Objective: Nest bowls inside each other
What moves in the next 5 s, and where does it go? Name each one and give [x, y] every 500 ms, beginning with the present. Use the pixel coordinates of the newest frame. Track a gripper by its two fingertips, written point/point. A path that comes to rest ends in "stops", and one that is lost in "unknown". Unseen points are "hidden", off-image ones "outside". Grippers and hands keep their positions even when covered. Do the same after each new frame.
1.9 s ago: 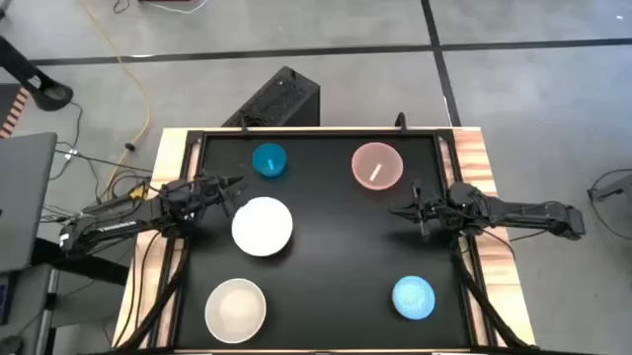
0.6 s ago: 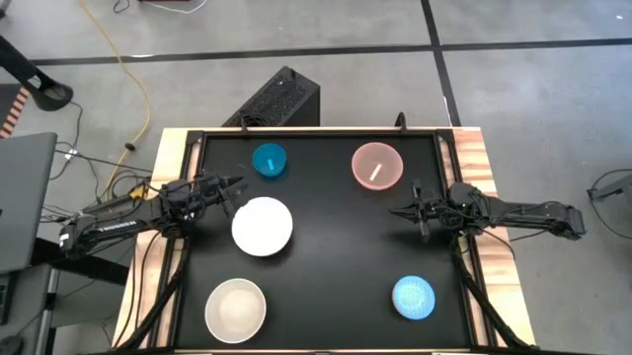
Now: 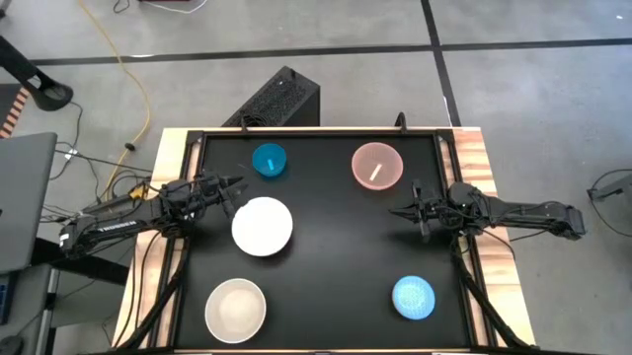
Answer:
pink translucent bowl: [377, 166] [377, 166] [377, 166] [377, 166] [377, 166] [377, 166] [370, 166] [346, 172] [291, 192] [262, 215] [262, 225]
left gripper: [247, 185]/[244, 177] [247, 185]/[244, 177] [246, 183]/[245, 180] [244, 171]/[243, 166] [241, 170]/[240, 164] [243, 169]/[242, 162] [244, 170]/[243, 164] [244, 172]/[243, 166] [244, 174]/[243, 168] [239, 176]/[238, 170] [235, 177]/[235, 171]
right gripper: [389, 212]/[390, 210] [389, 212]/[390, 210] [389, 212]/[390, 210] [417, 151]/[421, 146] [399, 163]/[405, 153] [389, 164]/[395, 154] [384, 163]/[388, 156] [362, 167]/[366, 162] [308, 183]/[312, 178] [277, 203]/[281, 198] [275, 212]/[280, 207]

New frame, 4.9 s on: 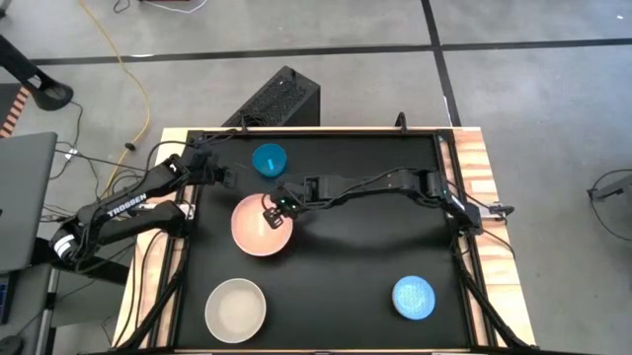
left gripper: [235, 177]/[235, 172] [236, 177]/[236, 171] [236, 177]/[236, 171] [238, 177]/[238, 171] [238, 177]/[238, 171] [240, 178]/[240, 172] [238, 208]/[240, 201] [224, 267]/[232, 260] [217, 299]/[230, 293] [222, 299]/[230, 292] [220, 297]/[225, 291]
right gripper: [275, 212]/[279, 207] [274, 214]/[281, 205] [270, 203]/[280, 194] [271, 199]/[279, 190] [270, 213]/[273, 200] [274, 224]/[272, 209] [299, 218]/[295, 204] [334, 219]/[329, 205] [334, 236]/[332, 223] [326, 237]/[327, 224] [321, 236]/[324, 224]

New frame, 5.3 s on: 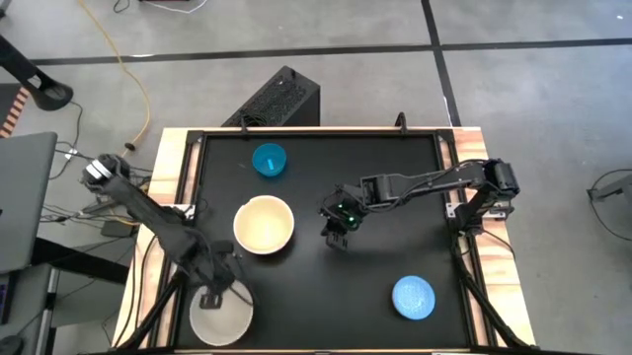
beige bowl: [221, 312] [254, 223] [259, 222] stops
left gripper: [213, 295]/[218, 290] [243, 208]/[247, 203] [246, 204]/[250, 200] [249, 204]/[253, 200] [250, 205]/[255, 200] [249, 206]/[257, 199] [245, 204]/[256, 197] [250, 200]/[261, 193] [276, 201]/[284, 190] [289, 210]/[292, 200] [295, 210]/[297, 199]
right gripper: [321, 235]/[325, 222] [322, 235]/[325, 222] [323, 237]/[326, 224] [323, 238]/[326, 225] [323, 238]/[326, 225] [323, 238]/[326, 225] [323, 238]/[326, 225] [327, 239]/[329, 226] [340, 243]/[338, 231] [393, 288]/[382, 280] [413, 292]/[402, 284]

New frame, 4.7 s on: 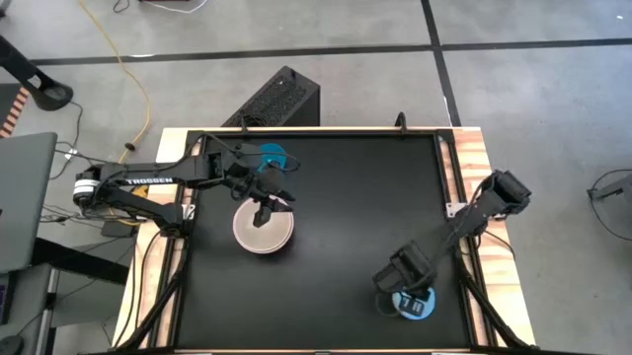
light blue patterned bowl: [414, 298] [414, 298] [405, 296] [348, 268] [296, 241] [266, 221] [264, 221] stops
left gripper: [292, 210]/[295, 200] [297, 209]/[298, 198] [299, 222]/[300, 211] [273, 200]/[274, 190] [251, 182]/[251, 172] [243, 181]/[241, 172] [242, 181]/[239, 172] [242, 182]/[239, 172] [241, 183]/[237, 174] [248, 170]/[254, 160] [253, 167]/[262, 160]
right gripper: [411, 295]/[398, 288] [416, 289]/[405, 280] [405, 285]/[400, 280] [355, 258]/[352, 252] [307, 231]/[307, 225] [277, 212]/[277, 206] [274, 214]/[275, 208] [270, 217]/[278, 212] [276, 208]/[285, 201] [304, 209]/[309, 198] [315, 220]/[319, 208]

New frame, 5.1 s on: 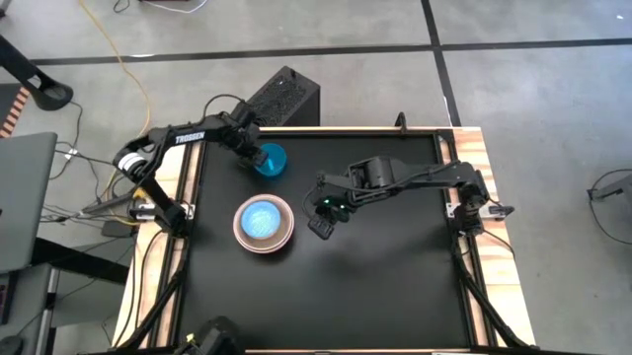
small teal bowl: [269, 160] [264, 166] [258, 190] [258, 207] [260, 215] stops
left gripper: [254, 168]/[263, 161] [253, 168]/[257, 164] [246, 187]/[250, 183] [245, 203]/[249, 199] [246, 210]/[250, 206] [243, 208]/[250, 202] [240, 206]/[250, 199] [252, 196]/[254, 185] [250, 195]/[251, 184] [245, 197]/[246, 187] [244, 198]/[245, 189]
right gripper: [316, 223]/[320, 211] [319, 223]/[323, 211] [322, 219]/[326, 207] [322, 214]/[326, 203] [321, 212]/[325, 200] [322, 213]/[326, 201] [324, 214]/[328, 202] [341, 207]/[342, 197] [358, 208]/[357, 201] [374, 212]/[372, 207] [382, 216]/[381, 211]

